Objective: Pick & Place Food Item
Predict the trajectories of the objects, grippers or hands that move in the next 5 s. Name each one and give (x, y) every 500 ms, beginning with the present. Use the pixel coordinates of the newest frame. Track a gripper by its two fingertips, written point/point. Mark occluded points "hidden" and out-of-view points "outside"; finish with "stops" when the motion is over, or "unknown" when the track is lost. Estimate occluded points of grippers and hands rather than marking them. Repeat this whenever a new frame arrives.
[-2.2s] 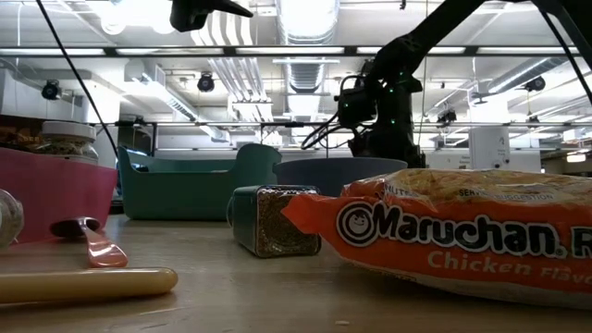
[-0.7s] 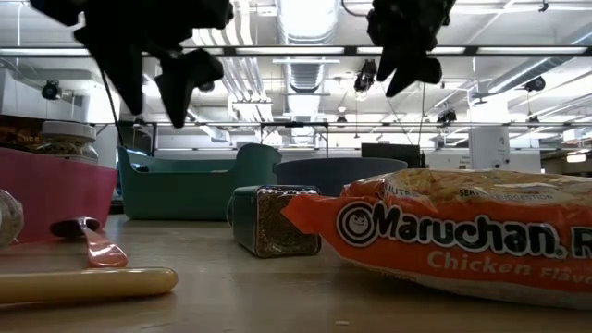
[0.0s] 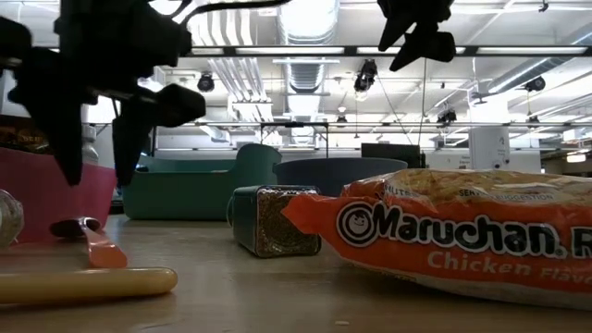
metal spoon with orange handle: (91, 240) (91, 240) (94, 242) (114, 230) (144, 196) (184, 125) (218, 34) (209, 14) hidden hidden hidden
robot's left gripper: (123, 184)/(77, 182) (119, 199)/(63, 201) (108, 235)/(61, 241) (91, 235)/(90, 235) (129, 197)/(129, 197) (159, 139)/(159, 139) (228, 40)/(228, 40) (246, 0)/(246, 0) outside outside outside
robot's right gripper: (381, 51)/(391, 69) (380, 49)/(391, 68) (381, 50)/(391, 69) (381, 50)/(391, 69) (383, 44)/(392, 65) (386, 31)/(396, 57) outside/(337, 20) outside outside outside outside

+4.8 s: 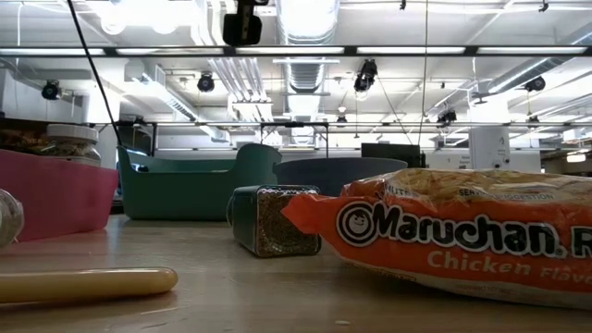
metal spoon with orange handle: hidden hidden (352, 4) (356, 33) (368, 100) (375, 140) hidden hidden hidden hidden hidden
robot's right gripper: outside outside (337, 2)/(337, 2) (351, 27)/(351, 27) (371, 94)/(371, 94) (397, 163)/(397, 164) (405, 198)/(405, 198) (400, 208)/(401, 208) (400, 209)/(400, 209) (399, 207)/(400, 208) (394, 195)/(401, 200)

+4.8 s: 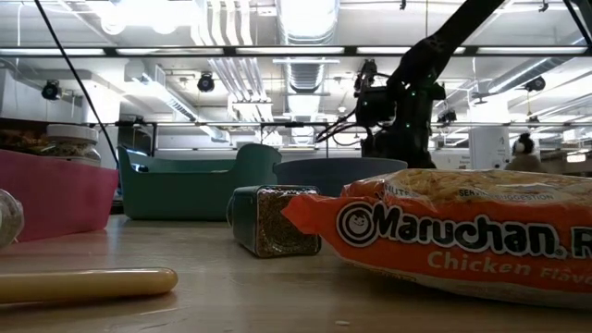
robot's right gripper: (397, 205)/(403, 208) (389, 171)/(398, 177) (429, 133)/(443, 142) (490, 103)/(510, 111) (509, 80)/(531, 91) (517, 89)/(543, 97) (582, 127)/outside outside outside outside outside

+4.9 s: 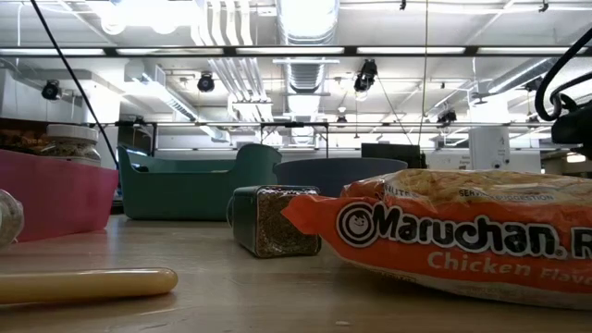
spice container with red lid: hidden hidden hidden (419, 37) (364, 7) (342, 2) hidden hidden hidden hidden hidden
robot's right gripper: outside outside (486, 116)/(528, 138) (395, 25)/(420, 47) outside/(358, 10) outside/(332, 7) outside outside outside outside outside

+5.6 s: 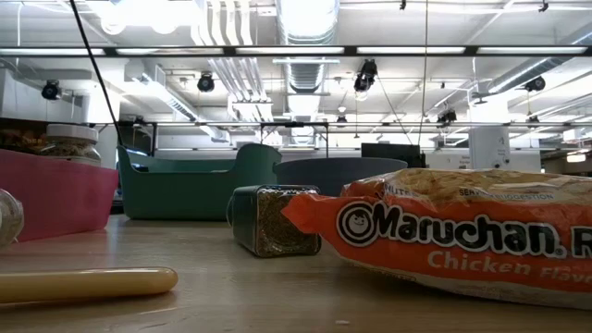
spice container with red lid: hidden hidden hidden hidden hidden (166, 8) (50, 22) hidden hidden hidden hidden
robot's left gripper: outside outside outside outside outside outside (50, 7)/outside outside outside outside outside
robot's right gripper: outside outside outside outside outside outside (355, 25)/(375, 47) (369, 52)/(388, 70) (368, 52)/(388, 70) (368, 54)/(389, 72) (369, 56)/(391, 75)

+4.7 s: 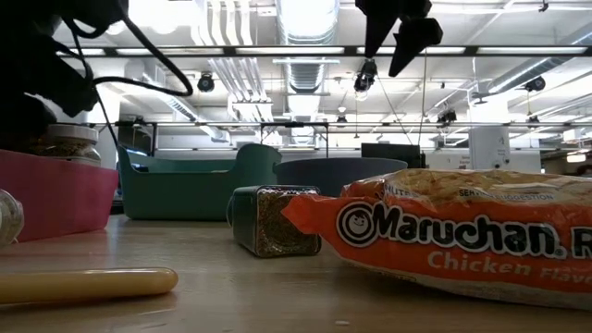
robot's left gripper: outside outside outside outside (29, 68)/outside (187, 12)/outside (242, 0)/outside outside stops
robot's right gripper: (370, 58)/(392, 75) (369, 55)/(390, 74) (369, 55)/(390, 74) (370, 52)/(391, 72) (409, 49)/(432, 69) (511, 62)/(535, 91) (512, 124)/(573, 178) (495, 146)/(563, 221) (489, 159)/(562, 252) (505, 198)/(545, 246) (519, 216)/(529, 229)

